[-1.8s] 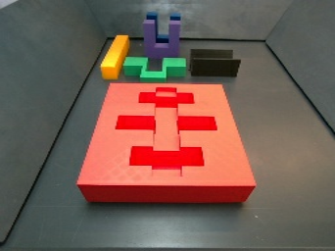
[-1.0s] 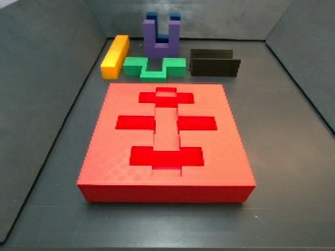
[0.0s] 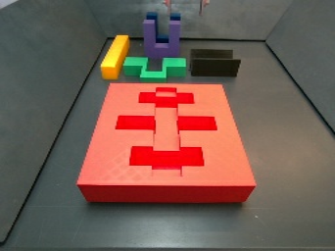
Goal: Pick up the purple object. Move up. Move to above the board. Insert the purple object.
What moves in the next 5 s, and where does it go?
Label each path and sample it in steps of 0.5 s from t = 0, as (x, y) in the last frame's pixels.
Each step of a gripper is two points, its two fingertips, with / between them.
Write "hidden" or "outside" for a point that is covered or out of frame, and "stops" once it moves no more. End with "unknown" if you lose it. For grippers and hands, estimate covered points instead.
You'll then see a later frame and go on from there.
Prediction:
gripper: (200, 12)/(170, 12) (199, 16)/(169, 17) (192, 22)/(162, 22) (190, 31)/(161, 30) (188, 30)/(160, 30) (187, 33)/(158, 32) (187, 33)/(158, 33) (179, 33)/(166, 33) (177, 32)/(164, 32) (178, 32)/(165, 31) (180, 29)/(167, 28)

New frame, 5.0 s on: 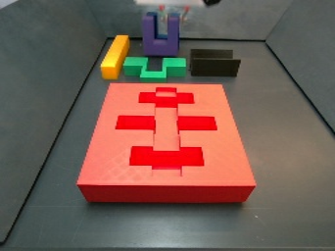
purple U-shaped block: (161, 37) (159, 8) hidden hidden hidden hidden (133, 0) (143, 6) (157, 43) (168, 80) (175, 117)
gripper: (180, 29)/(167, 28) outside outside outside outside outside outside outside (222, 14)/(184, 13) (215, 75)/(179, 75) (219, 112)/(186, 113)

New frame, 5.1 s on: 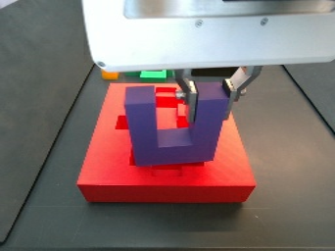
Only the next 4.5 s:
purple U-shaped block: (176, 125) (180, 121) (171, 123) (168, 125) (165, 128) (165, 129) (169, 128) (173, 127) (171, 134) (171, 137)
gripper: (221, 113)/(189, 115) (222, 109)/(192, 111) (216, 112)/(185, 114) (211, 118)/(179, 118) (207, 122)/(176, 122) (211, 122)/(181, 123) (217, 122)/(186, 122) (216, 122)/(186, 121) (212, 124)/(182, 123) (211, 134)/(182, 135)

